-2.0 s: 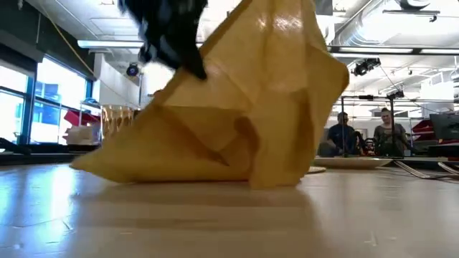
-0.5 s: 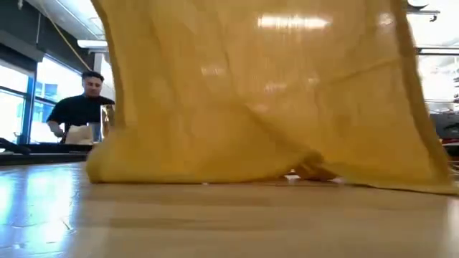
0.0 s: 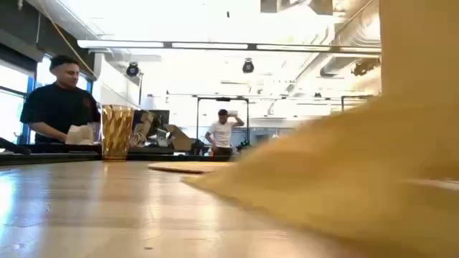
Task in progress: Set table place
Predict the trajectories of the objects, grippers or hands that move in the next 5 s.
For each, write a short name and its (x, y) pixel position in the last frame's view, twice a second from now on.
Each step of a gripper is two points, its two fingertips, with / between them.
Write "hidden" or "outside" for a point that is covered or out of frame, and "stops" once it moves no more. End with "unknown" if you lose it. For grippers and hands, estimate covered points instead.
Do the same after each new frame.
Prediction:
yellow cloth napkin: (387, 154) (394, 108) (384, 111) (384, 111) (384, 111) (384, 109) (326, 91) (214, 59) (172, 93) (227, 130) (229, 102)
left gripper: outside (165, 9)/(181, 0) (288, 55)/(297, 33) (328, 132)/(314, 137) (335, 148)/(318, 154) (343, 136)/(333, 138) outside outside (158, 30)/(159, 27) outside outside

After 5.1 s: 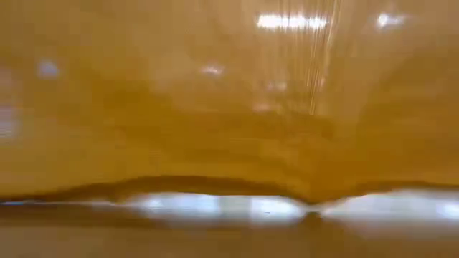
yellow cloth napkin: (229, 97) (231, 134) (233, 147) (234, 143) (229, 148) (226, 155) (226, 161) (236, 144) (239, 143) (240, 146) (240, 150)
left gripper: outside outside (176, 67)/(179, 64) (127, 72)/(131, 68) (91, 79)/(97, 75) (73, 108)/(80, 104) (70, 124)/(77, 120) (124, 84)/(128, 80) (141, 79)/(144, 75) (145, 86)/(148, 82) (140, 95)/(144, 91)
right gripper: outside outside (328, 88)/(331, 85) (387, 108)/(390, 104) (447, 133)/(450, 129) (458, 145)/(458, 141) (448, 149)/(452, 144) (375, 111)/(378, 107) (353, 104)/(356, 100) (348, 107)/(351, 103) (353, 113)/(356, 110)

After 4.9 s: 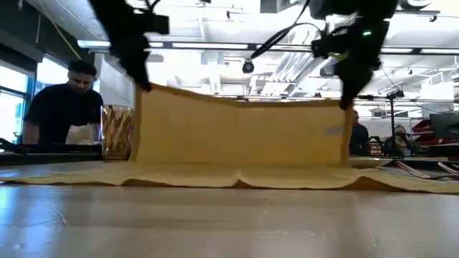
yellow cloth napkin: (240, 149) (237, 155) (234, 161) (233, 167) (235, 174) (237, 176) (237, 177) (236, 179) (235, 179) (233, 178) (247, 174)
left gripper: (148, 92)/(151, 88) (108, 108)/(113, 104) (68, 124)/(74, 119) (44, 144)/(51, 139) (10, 165)/(20, 158) (41, 140)/(50, 134) (79, 147)/(86, 143) (54, 162)/(62, 160) (80, 136)/(86, 134) (107, 110)/(111, 108) (153, 93)/(157, 89)
right gripper: (344, 110)/(346, 106) (392, 128)/(396, 124) (441, 145)/(445, 141) (456, 163)/(458, 159) (458, 175)/(458, 171) outside (442, 171)/(450, 168) (433, 186)/(441, 183) (401, 175)/(407, 171) (369, 164)/(372, 159) (332, 139)/(335, 135)

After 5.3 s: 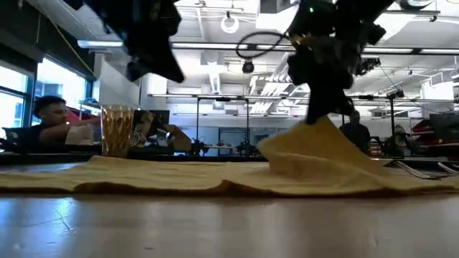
yellow cloth napkin: (255, 171) (262, 168) (268, 166) (273, 164) (273, 163) (273, 164) (273, 164) stops
left gripper: (180, 82)/(184, 78) (222, 83)/(223, 85) (264, 84)/(261, 92) (290, 88)/(286, 96) (290, 95)/(291, 94) (289, 100)/(291, 96) (289, 100)/(290, 97) (294, 86)/(289, 92) (299, 73)/(288, 87) (301, 75)/(294, 86) (309, 70)/(306, 72)
right gripper: (309, 125)/(313, 120) (306, 113)/(310, 108) (304, 100)/(307, 96) (301, 92)/(304, 88) (298, 91)/(302, 86) (319, 102)/(323, 98) (339, 114)/(342, 109) (330, 109)/(333, 105) (320, 105)/(323, 100) (318, 103)/(321, 99) (314, 101)/(318, 97)

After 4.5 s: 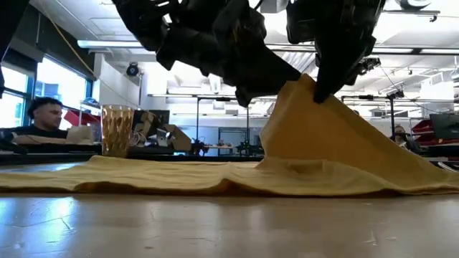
yellow cloth napkin: (276, 163) (276, 163) (276, 164) (273, 166) (275, 154) (252, 130) (219, 92) (240, 75) (246, 78) (243, 82) (237, 87)
round woven placemat: hidden hidden hidden hidden hidden hidden (232, 168) (232, 168) (232, 168) (229, 170) (234, 181)
left gripper: (301, 75)/(294, 86) (309, 70)/(306, 72) (300, 89)/(302, 85) (283, 97)/(285, 93) (267, 80)/(271, 77) (258, 70)/(262, 67) outside outside (200, 5)/(204, 3) (142, 9)/(148, 6) outside
right gripper: (318, 103)/(321, 99) (314, 101)/(318, 97) (316, 102)/(319, 97) (382, 135)/(386, 131) (378, 121)/(382, 117) (375, 113)/(379, 108) outside (270, 6)/(274, 2) (272, 11)/(275, 7) (307, 21)/(312, 17) outside

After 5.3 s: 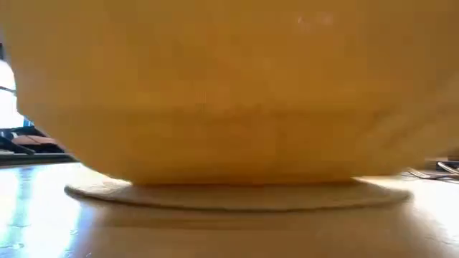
yellow cloth napkin: (233, 90) (265, 143) (271, 158) (271, 165) (268, 175) (267, 178) (267, 178) (267, 178) (264, 179) (262, 174) (262, 166)
round woven placemat: (238, 190) (241, 199) (241, 199) (241, 199) (239, 198) (238, 198) (238, 198) (238, 198) (235, 198) (232, 201) (229, 205)
left gripper: outside (186, 71)/(191, 67) (210, 105)/(214, 101) (212, 123)/(216, 119) (199, 128)/(203, 124) (191, 127)/(201, 125) (188, 122)/(205, 124) (184, 130)/(202, 134) (174, 154)/(192, 154) (171, 158)/(188, 155) (173, 145)/(185, 141)
right gripper: outside (354, 100)/(359, 96) (336, 130)/(340, 126) (338, 149)/(342, 145) (336, 142)/(335, 138) (333, 142)/(330, 138) (329, 147)/(326, 142) (336, 160)/(331, 154) (339, 168)/(329, 163) (342, 161)/(330, 158) (340, 145)/(331, 141)

